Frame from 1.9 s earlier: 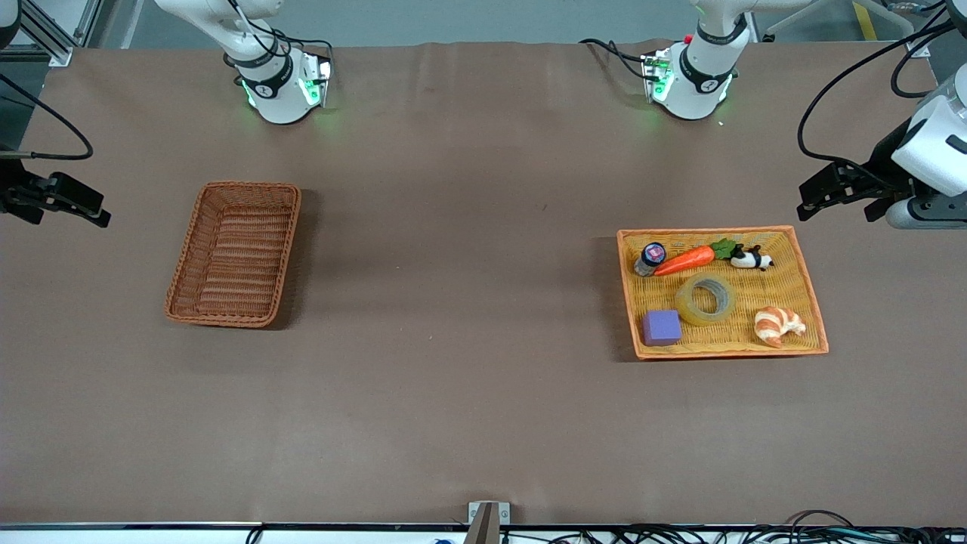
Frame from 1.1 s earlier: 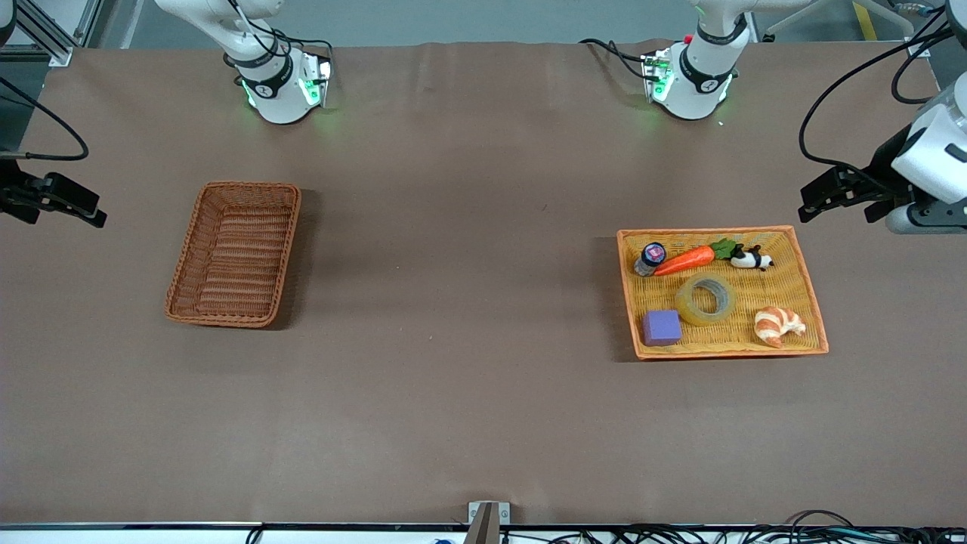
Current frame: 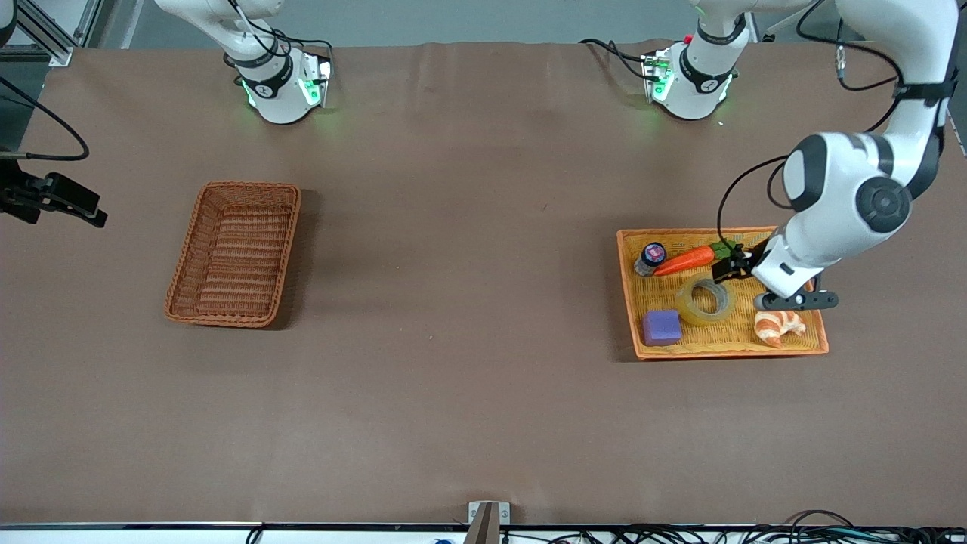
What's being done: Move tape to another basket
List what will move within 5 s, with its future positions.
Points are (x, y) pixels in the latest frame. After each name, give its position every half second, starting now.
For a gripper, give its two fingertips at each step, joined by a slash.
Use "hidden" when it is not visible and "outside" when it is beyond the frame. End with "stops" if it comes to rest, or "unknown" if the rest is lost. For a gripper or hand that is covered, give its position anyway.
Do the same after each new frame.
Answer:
yellow tape roll: (704, 299) (704, 299) (704, 299) (708, 303) (653, 280) (532, 260) (459, 254) (447, 269) (441, 275) stops
robot's left gripper: (716, 280)/(759, 278) (707, 291)/(746, 288) (714, 300)/(730, 298) (734, 303)/(744, 303) (680, 284)/(691, 285) (549, 261)/(560, 262) (463, 248)/(472, 248) (447, 273)/(466, 275) (483, 295)/(520, 292) (591, 302)/(644, 299) (702, 296)/(760, 294)
robot's right gripper: (40, 218)/(102, 221) (40, 218)/(102, 221) (40, 218)/(102, 221) (40, 218)/(102, 221) (40, 218)/(102, 221) (40, 218)/(102, 221) (40, 218)/(102, 222) (40, 219)/(102, 222) (53, 227)/(115, 228) (218, 261)/(274, 258) (348, 281)/(394, 272)

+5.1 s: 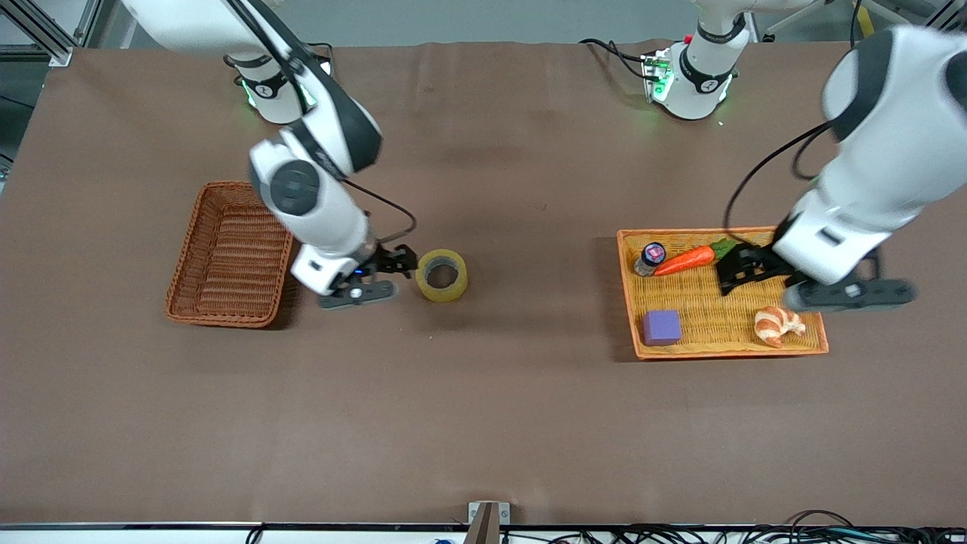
yellow tape roll: (441, 275) (441, 275) (441, 275) (439, 276) (408, 285) (296, 280) (241, 263) (228, 251) (236, 253) stops
robot's left gripper: (724, 290)/(784, 289) (802, 253)/(862, 255) (797, 244)/(856, 246) (795, 242)/(855, 244) stops
robot's right gripper: (362, 283)/(407, 274) (403, 281)/(442, 274) (404, 285)/(441, 277) (417, 286)/(427, 285) (388, 292)/(397, 291) (260, 282)/(272, 282) (205, 269)/(217, 268) (199, 258)/(209, 257) (211, 258)/(220, 256) (177, 271)/(214, 266) (112, 259)/(165, 261)

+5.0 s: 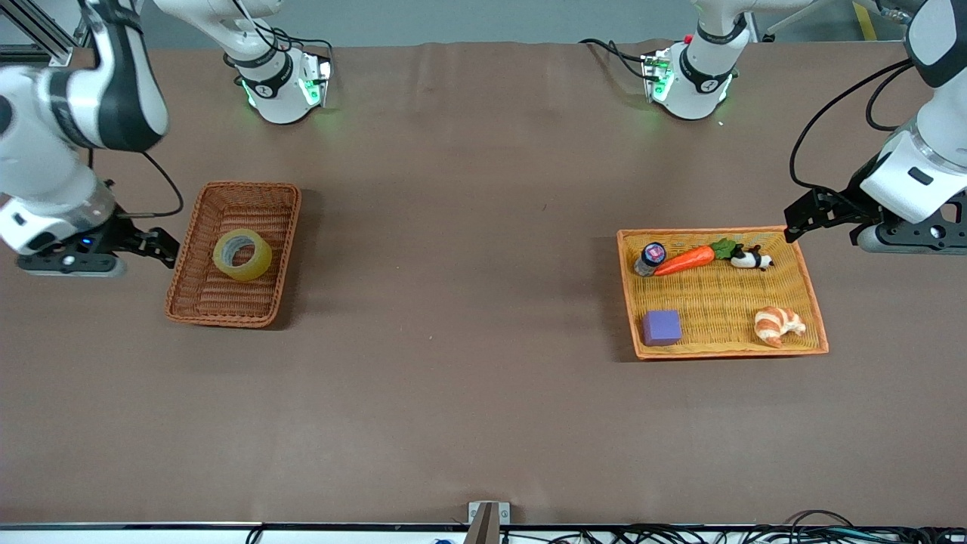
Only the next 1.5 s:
robot's right gripper: (116, 262)/(169, 263) (39, 219)/(103, 223) (28, 199)/(94, 203) (32, 202)/(97, 206)

